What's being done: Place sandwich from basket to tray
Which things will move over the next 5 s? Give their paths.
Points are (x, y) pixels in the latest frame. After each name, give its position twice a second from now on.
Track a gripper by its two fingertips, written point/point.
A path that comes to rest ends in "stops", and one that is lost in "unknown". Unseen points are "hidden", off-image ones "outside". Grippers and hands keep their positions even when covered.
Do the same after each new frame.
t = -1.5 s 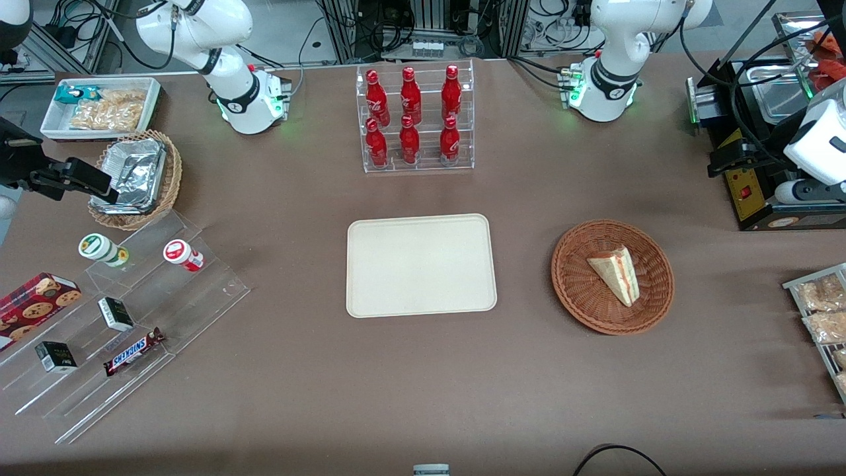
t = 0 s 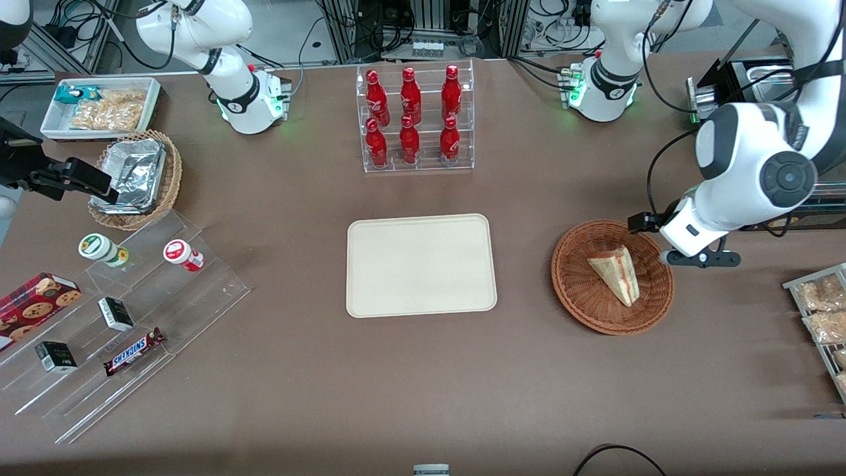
wrapped triangular sandwich: (616, 274) (616, 274) (616, 274) (616, 274) (616, 274) (616, 276) (609, 261) (546, 262) (483, 261) (436, 260) (425, 262)
gripper: (634, 230)/(675, 231) (625, 244)/(663, 240) (611, 257)/(642, 239) (607, 269)/(632, 246) (605, 271)/(625, 253) (612, 266)/(617, 262) (609, 246)/(614, 243) (538, 239)/(544, 237) (472, 241)/(478, 240) (431, 243)/(436, 242) (419, 246)/(425, 245)

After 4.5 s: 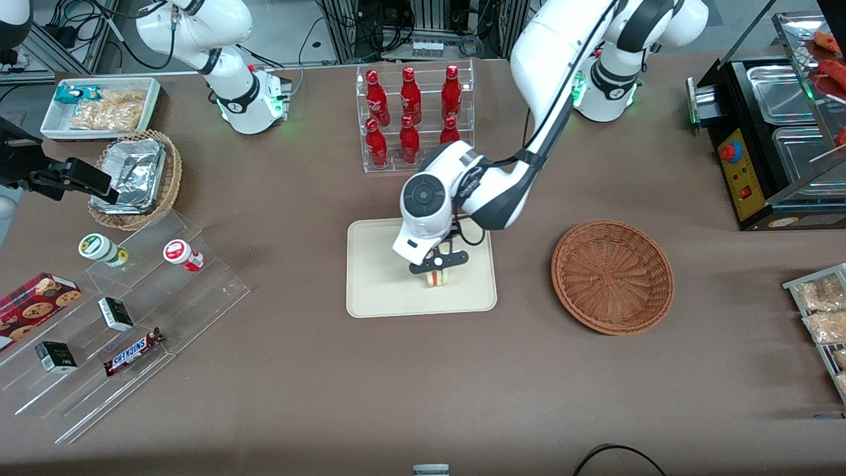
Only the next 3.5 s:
gripper: (431, 243)/(436, 242) (420, 246)/(425, 245) (411, 250)/(425, 247) (401, 245)/(437, 235) (454, 247)/(492, 233) (545, 247)/(588, 239) (625, 221)/(672, 217) (688, 193)/(739, 190)

